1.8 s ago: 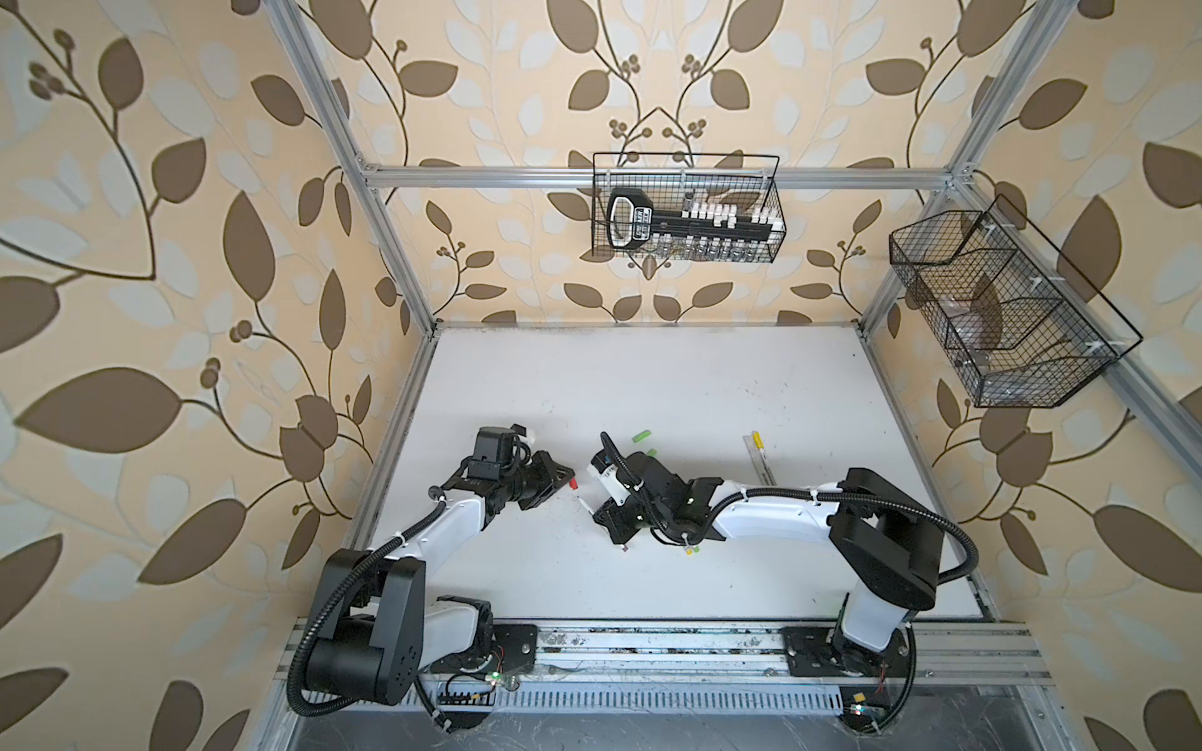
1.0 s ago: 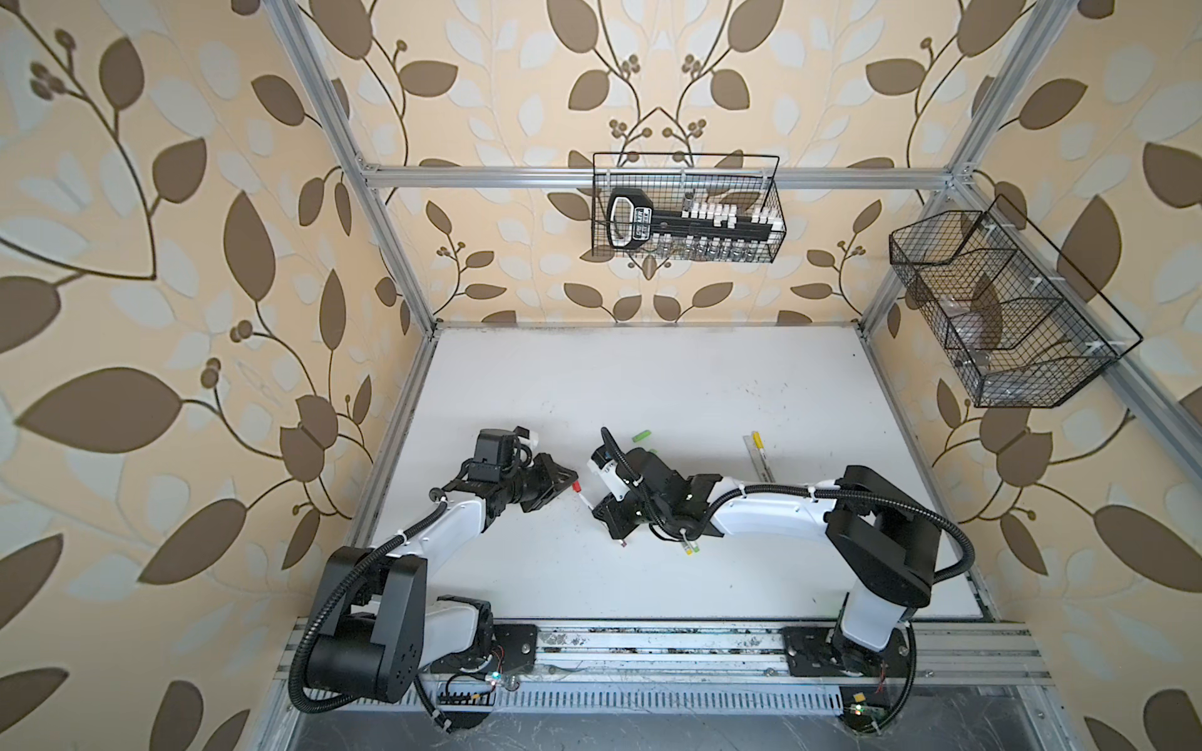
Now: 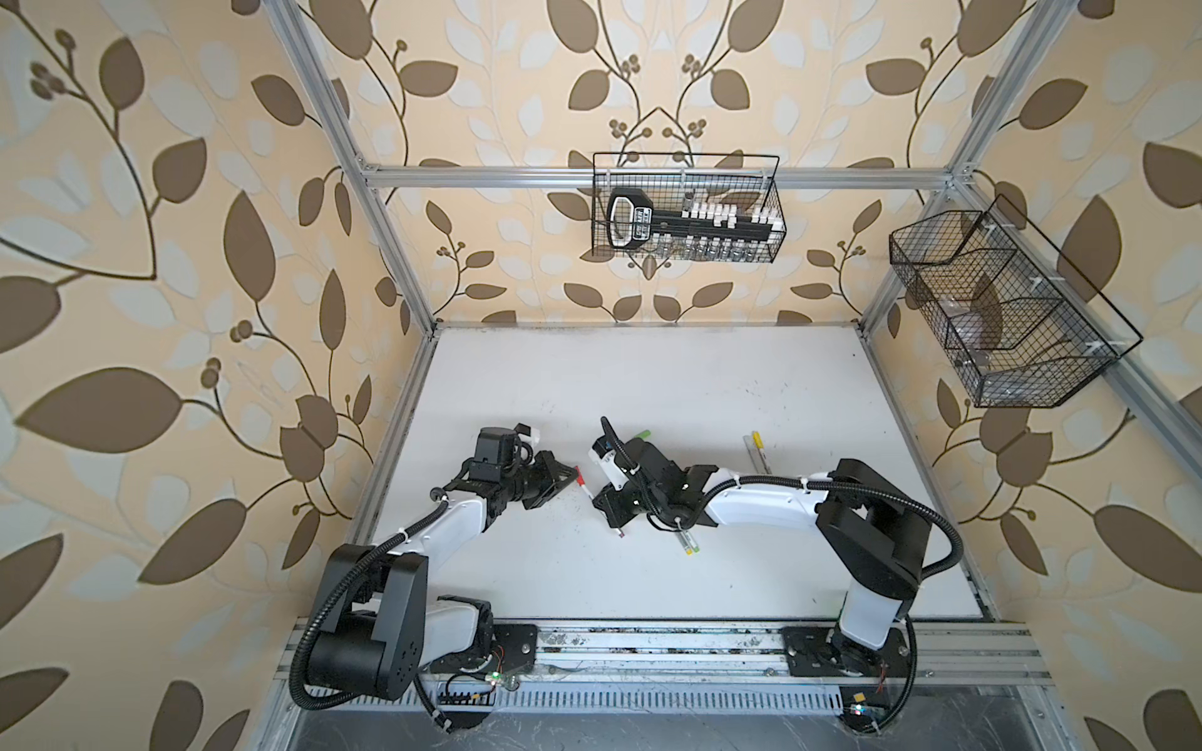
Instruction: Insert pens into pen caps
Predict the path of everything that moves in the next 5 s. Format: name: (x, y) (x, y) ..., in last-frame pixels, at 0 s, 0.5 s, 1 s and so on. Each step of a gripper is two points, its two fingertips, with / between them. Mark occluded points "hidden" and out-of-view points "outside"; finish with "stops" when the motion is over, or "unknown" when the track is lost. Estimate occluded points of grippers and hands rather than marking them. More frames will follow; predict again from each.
white pen with red tip: (601, 509) (599, 499) (604, 501) (619, 516) (654, 550) (654, 548) (654, 548) (652, 545) (643, 530) (635, 515) (632, 509)
robot's left gripper: (575, 475)/(577, 473) (576, 471)/(577, 470) (584, 471)/(585, 471) (598, 483)/(599, 482) (595, 488)/(596, 487) (558, 465)/(585, 445) (548, 460)/(580, 434) (555, 448)/(585, 421) (573, 451)/(602, 425) (588, 463)/(617, 435) (592, 471)/(621, 444)
robot's right gripper: (595, 503)/(596, 502) (590, 488)/(591, 488) (598, 487)/(599, 486) (598, 467)/(598, 466) (608, 459)/(608, 458) (633, 539)/(651, 519) (650, 558)/(670, 534) (657, 556)/(664, 546) (647, 544)/(650, 541) (633, 517)/(635, 516) (631, 514)/(633, 513)

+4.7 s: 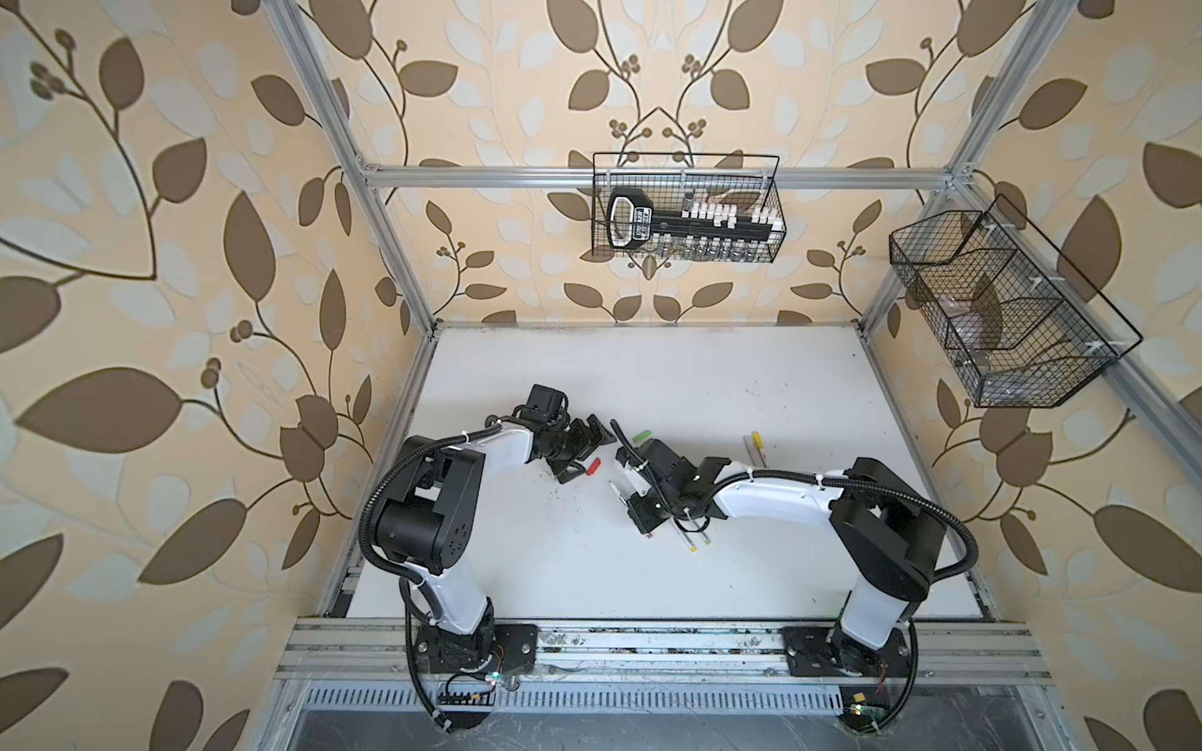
red pen cap: (594, 467) (598, 467) (603, 467) (603, 467) (603, 467) (604, 467) (610, 465) (607, 470) (571, 489) (549, 474) (555, 471)
white pen with red tip: (631, 509) (632, 509) (633, 509) (625, 501) (625, 498) (627, 498) (636, 502) (637, 503) (613, 502) (583, 505) (581, 502)
robot's left gripper: (586, 469)/(616, 441) (599, 474)/(629, 447) (584, 469)/(611, 440) (575, 465)/(597, 447) (583, 464)/(599, 452) (600, 465)/(613, 458) (606, 465)/(612, 463) (610, 466)/(614, 465) (558, 476)/(561, 474) (545, 470)/(548, 468) (550, 465)/(553, 462)
robot's right gripper: (631, 514)/(633, 513) (632, 512)/(634, 511) (634, 515)/(636, 514) (626, 507)/(628, 506) (627, 505)/(629, 504) (627, 505)/(629, 504) (638, 511)/(641, 510) (639, 507)/(641, 506) (615, 511)/(617, 510) (584, 514)/(585, 513) (585, 515)/(586, 514)

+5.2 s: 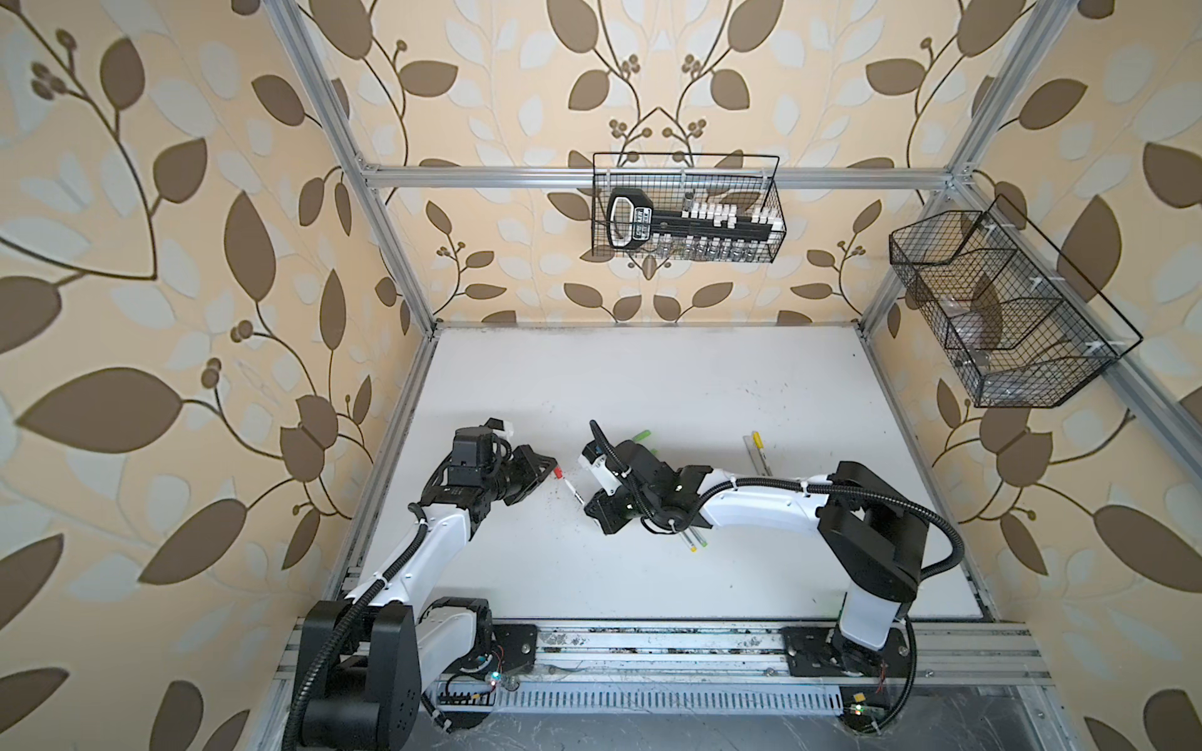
robot's left gripper: (551, 465)/(553, 462) (552, 465)/(554, 462) (552, 464)/(554, 461) (550, 464)/(553, 461) (548, 464)/(550, 462) (548, 464)/(551, 462) (551, 462)/(553, 460) (562, 462)/(565, 460) (551, 472)/(575, 457) (554, 452)/(570, 443) (562, 443)/(565, 441)
robot's right gripper: (587, 511)/(589, 509) (587, 510)/(589, 509) (585, 510)/(587, 509) (584, 509)/(586, 508) (583, 511)/(585, 510) (581, 509)/(583, 508) (581, 503)/(583, 502) (584, 493)/(585, 492) (581, 481)/(583, 480) stops

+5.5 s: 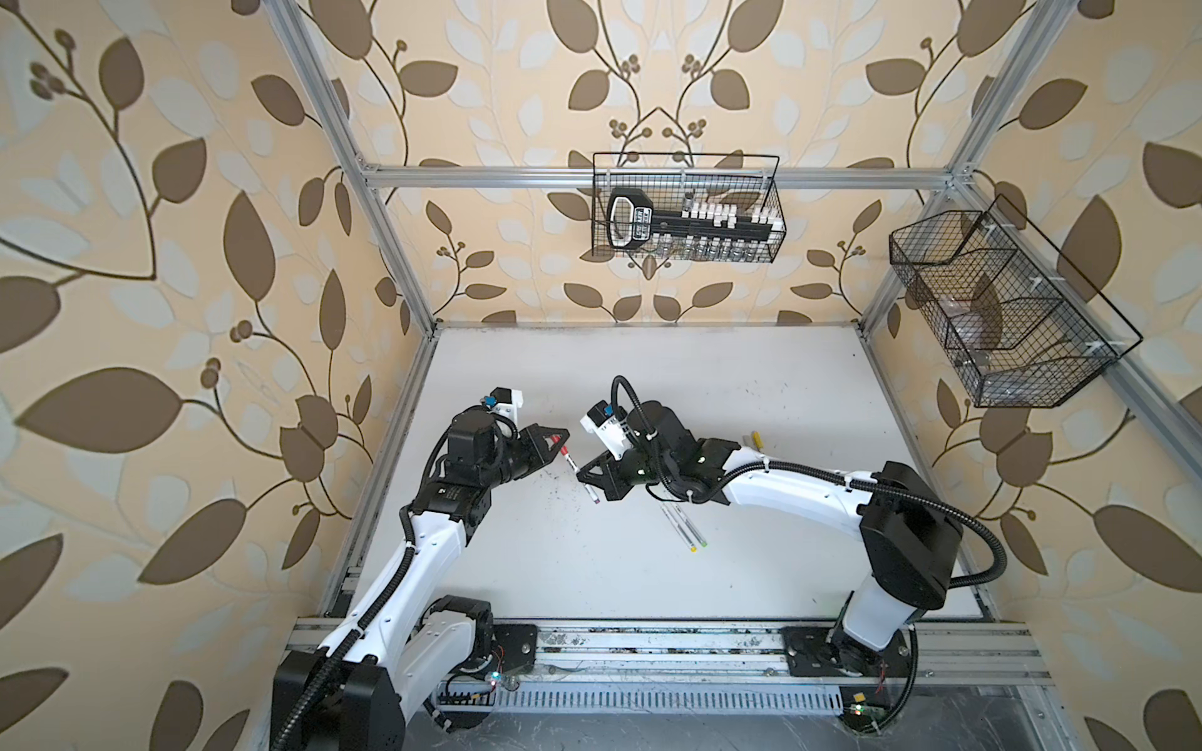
red pen cap: (560, 447) (562, 441) (601, 439) (669, 430) hidden hidden hidden (746, 449) (746, 449) hidden hidden
white pen with red tip: (580, 473) (580, 467) (618, 465) (682, 458) (729, 467) (757, 473) stops
green pen cap: hidden hidden hidden (648, 456) (648, 456) (648, 456) (648, 456) (648, 456) hidden (624, 467) (622, 469)
robot's left gripper: (565, 436)/(568, 434) (566, 430)/(568, 428) (558, 443)/(579, 426) (545, 432)/(572, 412) (551, 440)/(578, 420) (553, 442)/(580, 421) (554, 449)/(581, 426) stops
robot's right gripper: (579, 474)/(580, 473) (580, 467)/(581, 467) (586, 459)/(587, 458) (682, 460)/(683, 460) (748, 472)/(749, 472) (742, 479)/(757, 473) (677, 490)/(695, 480) (643, 456)/(664, 450) (629, 460)/(650, 454) (608, 464)/(628, 457) (608, 464)/(628, 458)

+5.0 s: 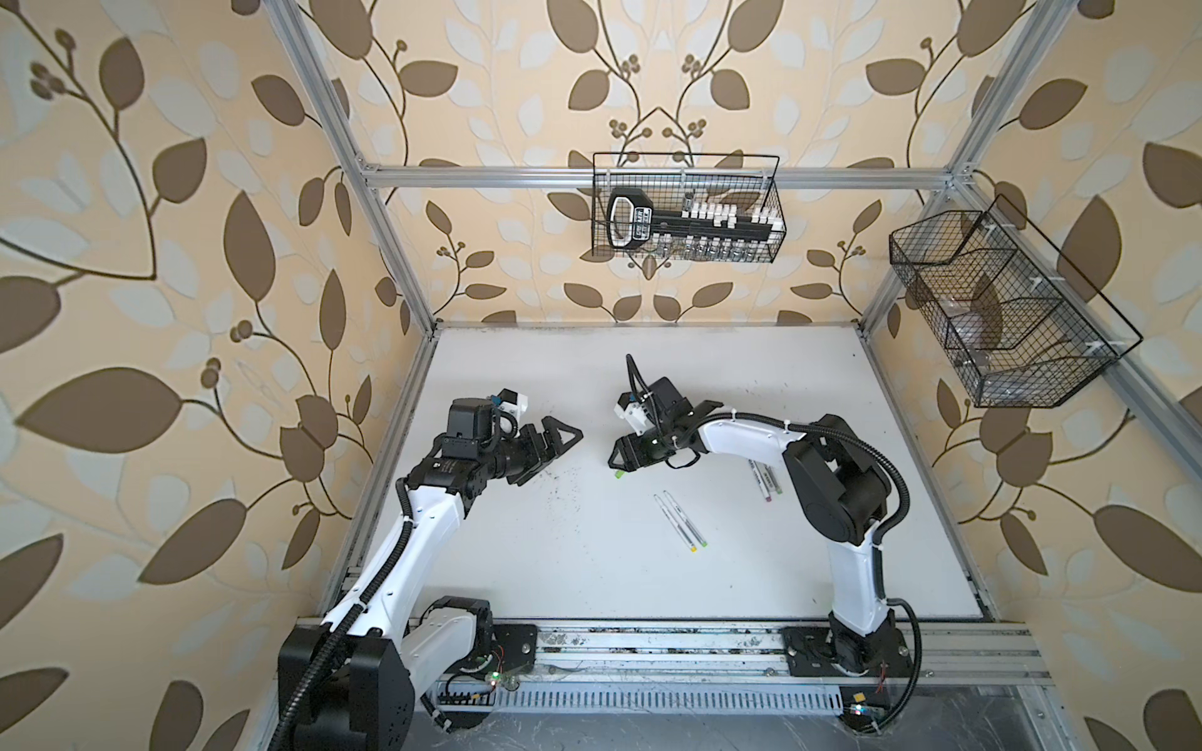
robot's left gripper: (552, 457)/(580, 435) (552, 457)/(580, 434) (552, 456)/(580, 434) (552, 456)/(580, 434) (552, 456)/(580, 434) (552, 457)/(580, 435) (563, 470)/(592, 448) (595, 481)/(617, 472) (612, 484)/(631, 481) (620, 486)/(635, 485) (626, 485)/(632, 486)
robot's right gripper: (610, 464)/(630, 458) (609, 474)/(630, 466) (598, 453)/(619, 447) (595, 468)/(614, 460) (597, 507)/(615, 495) (601, 509)/(620, 497) (659, 499)/(678, 491) (685, 515)/(698, 511) stops

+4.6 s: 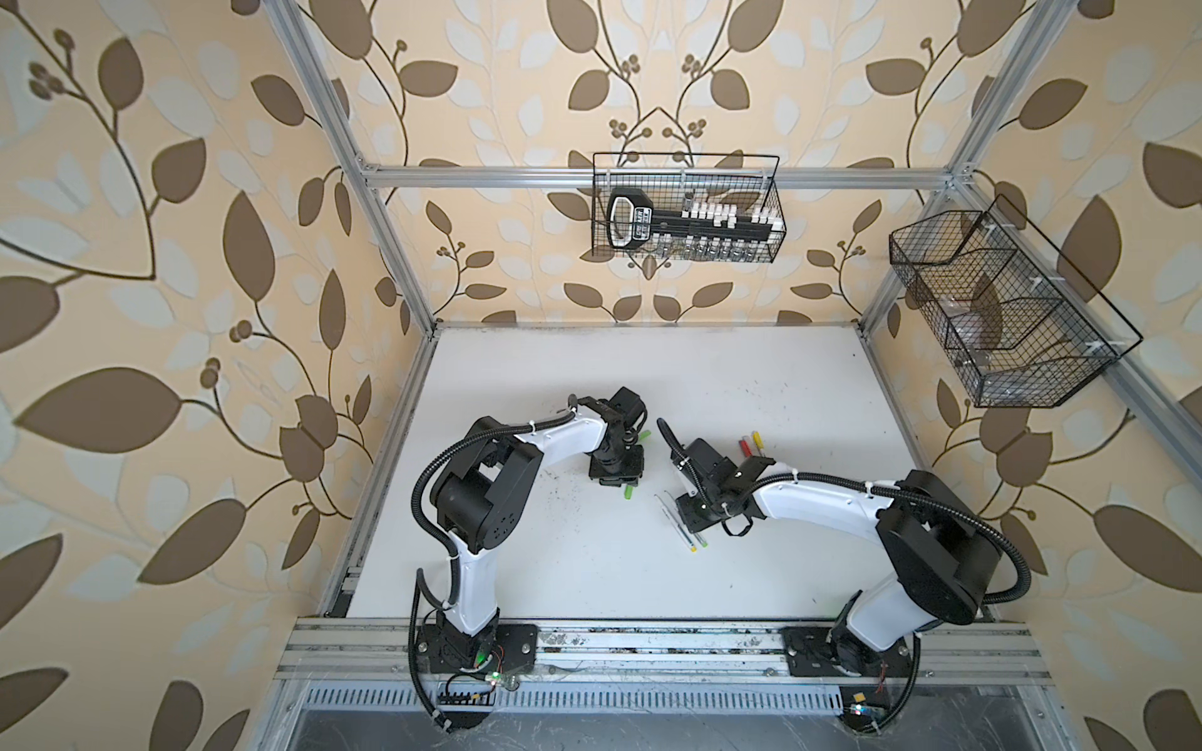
green pen cap: (629, 488) (627, 488) (620, 480) (617, 467) (620, 449) stops
white pen with green tip: (686, 518) (687, 518) (685, 506) (671, 497) (640, 490) (639, 490) (639, 484) stops
robot's left gripper: (623, 485)/(638, 485) (626, 485)/(632, 486) (621, 487)/(625, 486) (614, 465)/(617, 464) (618, 441)/(620, 440) stops
robot's right gripper: (684, 518)/(694, 513) (686, 524)/(694, 520) (688, 519)/(691, 518) (666, 507)/(668, 505) (640, 499)/(641, 498) (638, 496)/(639, 495) (639, 493)/(641, 492) (639, 495)/(640, 494) (635, 490)/(636, 489) stops

